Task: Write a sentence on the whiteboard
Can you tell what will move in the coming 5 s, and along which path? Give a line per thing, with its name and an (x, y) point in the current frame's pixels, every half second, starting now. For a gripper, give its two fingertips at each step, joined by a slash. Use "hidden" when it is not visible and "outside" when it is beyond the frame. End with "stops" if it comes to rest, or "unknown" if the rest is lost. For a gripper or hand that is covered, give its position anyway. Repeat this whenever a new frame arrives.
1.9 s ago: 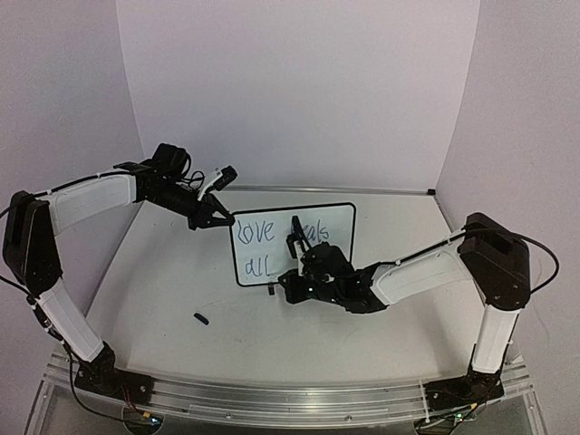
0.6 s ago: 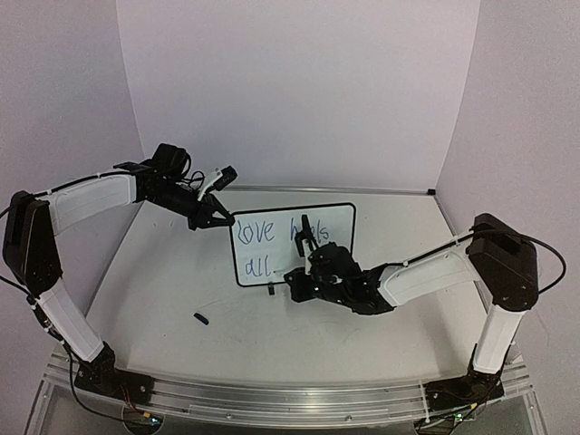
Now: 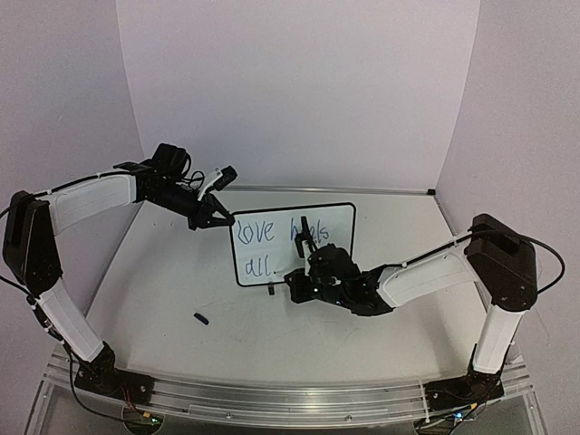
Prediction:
white marker pen: (294, 277) (299, 270) (315, 255) (333, 249) (347, 256) (351, 269) (350, 274) (350, 276) (350, 280) stops
left gripper: (233, 223)/(234, 218) (233, 223)/(232, 218) (233, 223)/(227, 211) (227, 207)/(213, 186) (207, 218)/(199, 207) (207, 269)/(205, 264) (220, 300)/(217, 295) (225, 308)/(222, 303) (219, 320)/(217, 314) (211, 328)/(211, 322) (205, 333)/(210, 326)
right gripper: (284, 278)/(285, 275) (290, 270)/(291, 267) (308, 255)/(310, 252) (326, 249)/(328, 245) (339, 256)/(341, 251) (343, 269)/(345, 264) (342, 274)/(344, 269) (341, 276)/(343, 271) (341, 279)/(343, 275) stops

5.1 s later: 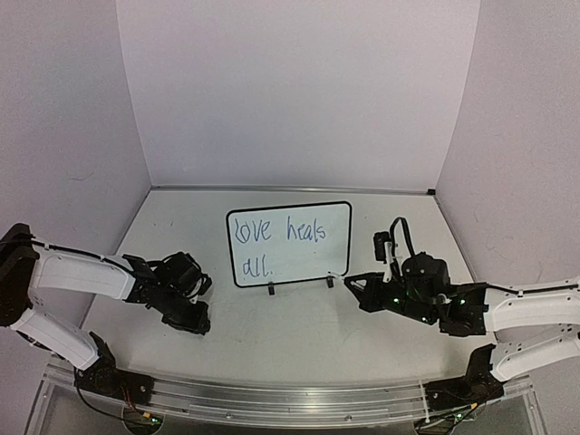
white marker pen: (352, 282) (355, 281) (348, 289) (330, 302) (316, 305) (317, 302) (312, 306) (307, 311) (301, 315) (295, 319) (289, 322)
blue marker cap: hidden hidden hidden (225, 326) (254, 306) (258, 322) (260, 329) stops
left gripper: (204, 334)/(209, 326) (207, 334)/(212, 326) (212, 333)/(217, 326) (223, 328)/(227, 324) (253, 308)/(257, 304) (257, 324)/(261, 320) (258, 331)/(263, 326) stops
right gripper: (343, 282)/(345, 277) (347, 281)/(349, 276) (341, 288)/(342, 284) (326, 303)/(326, 300) (314, 308)/(313, 303) (315, 305)/(314, 300) (310, 309)/(309, 303) (306, 312)/(304, 308) (301, 316)/(299, 312) (294, 319)/(292, 315) (288, 323)/(286, 318)

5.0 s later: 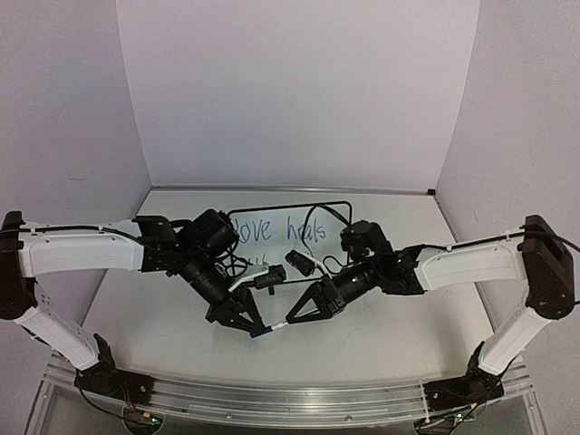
white marker pen: (289, 322) (287, 324) (286, 323) (287, 318) (289, 310) (290, 306) (289, 308) (286, 312) (282, 315) (279, 318) (295, 312)
blue marker cap: (261, 333) (261, 334) (259, 332) (260, 325) (262, 316) (263, 313) (263, 314) (262, 318) (259, 321) (256, 324) (272, 316)
left gripper: (260, 334)/(264, 329) (259, 336)/(264, 331) (269, 333)/(273, 327) (267, 332)/(270, 314) (260, 333)/(259, 309) (259, 330)/(259, 314) (259, 329)/(262, 322) (258, 333)/(261, 326) (255, 337)/(258, 330) (251, 340)/(255, 333) (249, 333)/(247, 312)
right gripper: (288, 323)/(286, 318) (285, 326)/(283, 321) (284, 325)/(282, 320) (285, 319)/(283, 315) (287, 312)/(285, 307) (287, 309)/(285, 304) (286, 311)/(284, 305) (284, 314)/(282, 309) (279, 317)/(278, 312) (277, 320)/(275, 315) (292, 314)/(291, 309)

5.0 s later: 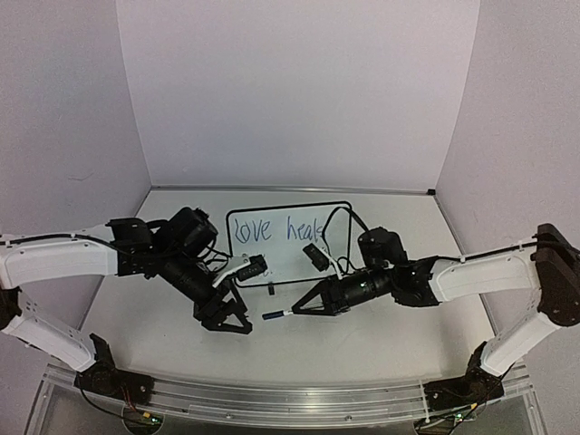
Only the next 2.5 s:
white marker pen: (296, 312) (300, 324) (299, 359) (299, 372) stops
blue marker cap: (273, 315) (278, 329) (274, 361) (273, 374) stops
left gripper: (249, 333)/(246, 310) (224, 272)/(222, 266) (193, 255)/(192, 249) (162, 244)/(161, 236) (144, 239)/(143, 232) (142, 241)/(140, 235)
right gripper: (294, 314)/(292, 309) (293, 327)/(292, 323) (314, 303)/(318, 293) (362, 276)/(364, 268) (412, 261)/(412, 256) (429, 266)/(430, 261)

